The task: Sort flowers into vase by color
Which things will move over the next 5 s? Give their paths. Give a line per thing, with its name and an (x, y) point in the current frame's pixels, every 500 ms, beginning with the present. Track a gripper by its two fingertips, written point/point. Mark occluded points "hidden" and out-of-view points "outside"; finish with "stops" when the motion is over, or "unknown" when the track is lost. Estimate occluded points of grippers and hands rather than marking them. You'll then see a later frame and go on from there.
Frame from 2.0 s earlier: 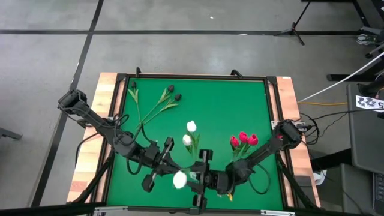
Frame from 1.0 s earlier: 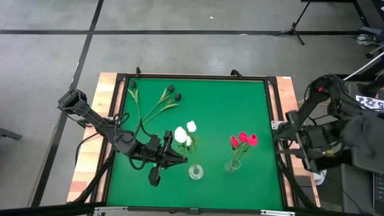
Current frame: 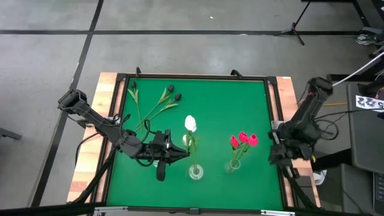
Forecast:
white tulip: (190, 136) (190, 137) (190, 140) (195, 149) (198, 150) (202, 152) (209, 153) (214, 153) stops
robot's left gripper: (189, 154)/(189, 154) (188, 156)/(188, 157) (188, 158)/(188, 159) (196, 159)/(196, 159) (198, 158)/(198, 158) (199, 162)/(199, 162) (200, 165)/(201, 169) (190, 160)/(191, 169) (154, 111)/(158, 116) (136, 94)/(144, 95) (134, 100)/(142, 100)
robot's right gripper: (270, 164)/(269, 161) (253, 176)/(251, 174) (246, 168)/(244, 166) (250, 170)/(249, 167) (254, 166)/(253, 164) (253, 166)/(252, 163) (253, 166)/(252, 163) (253, 166)/(252, 163) (253, 161)/(252, 158) (252, 152)/(252, 149) (252, 151)/(252, 149)

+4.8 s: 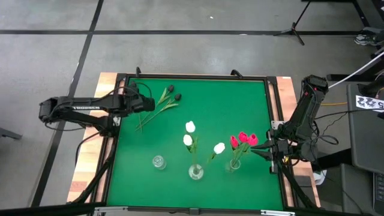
black tulip: (136, 100) (136, 100) (142, 94) (147, 87) (152, 81) (155, 102) (157, 123) (160, 135) (164, 138) (140, 142) (123, 140)
robot's left gripper: (138, 98)/(146, 99) (135, 100)/(143, 99) (136, 105)/(143, 104) (143, 106)/(143, 106) (152, 93)/(152, 93) (154, 105)/(154, 105) (159, 140)/(159, 140) (161, 144)/(161, 144) (164, 148)/(164, 148) (155, 145)/(155, 145) (117, 147)/(117, 147)

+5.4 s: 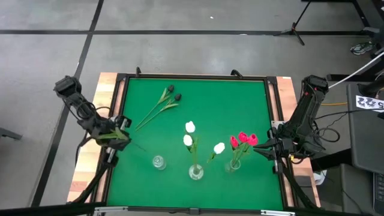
black tulip: (113, 136) (131, 143) (141, 142) (152, 140) (159, 141) (164, 143) (163, 149) (161, 148) stops
robot's left gripper: (130, 141)/(130, 141) (143, 148)/(143, 148) (153, 149)/(153, 149) (158, 149)/(158, 149) (159, 149)/(159, 149) (163, 151)/(163, 152) (163, 152)/(162, 156) (161, 142)/(160, 149) (139, 119)/(135, 125) (123, 87)/(123, 90) (120, 80)/(122, 81)
robot's right gripper: (255, 150)/(254, 148) (254, 147)/(254, 145) (254, 147)/(254, 145) (254, 148)/(254, 145) (254, 148)/(254, 145) (254, 148)/(254, 145) (254, 148)/(254, 145) (254, 148)/(253, 146) (253, 148)/(253, 145) (254, 141)/(255, 139) (257, 134)/(257, 132)

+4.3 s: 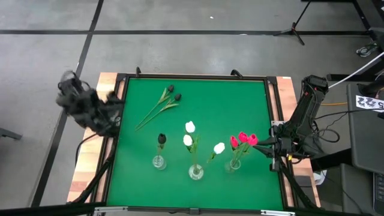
robot's left gripper: (127, 102)/(125, 107) (119, 77)/(120, 79) (129, 98)/(130, 100) (118, 79)/(116, 82) (109, 35)/(110, 38) (139, 46)/(142, 48) (158, 71)/(160, 75) (156, 85)/(160, 90) (159, 95)/(163, 101) (156, 100)/(160, 106) (156, 104)/(156, 104)
robot's right gripper: (254, 147)/(254, 144) (256, 136)/(256, 134) (257, 132)/(258, 130) (257, 132)/(258, 130) (257, 132)/(257, 130) (257, 132)/(257, 130) (257, 132)/(258, 128) (256, 133)/(259, 124) stops

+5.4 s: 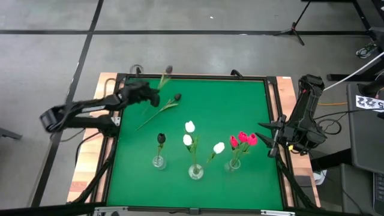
black tulip: (161, 83) (125, 64) (128, 94) (132, 120) (144, 130) (152, 137) (156, 144) (162, 146) (164, 145) (165, 146) (167, 147)
robot's left gripper: (160, 91)/(160, 91) (134, 78)/(134, 78) (134, 109)/(134, 109) (137, 128)/(137, 128) (150, 140)/(150, 140) (155, 148)/(155, 148) (157, 151)/(157, 151) (162, 153)/(162, 153) stops

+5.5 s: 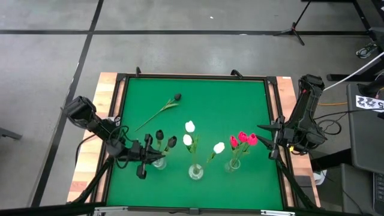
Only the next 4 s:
black tulip: (168, 148) (167, 147) (165, 150) (162, 160) (161, 164) stops
robot's left gripper: (165, 156)/(165, 156) (165, 155)/(165, 158) (166, 152)/(163, 161) (161, 160)/(157, 169) (152, 148)/(151, 157) (148, 118)/(152, 123) (167, 121)/(169, 125) (162, 106)/(166, 111) (160, 106)/(164, 112)

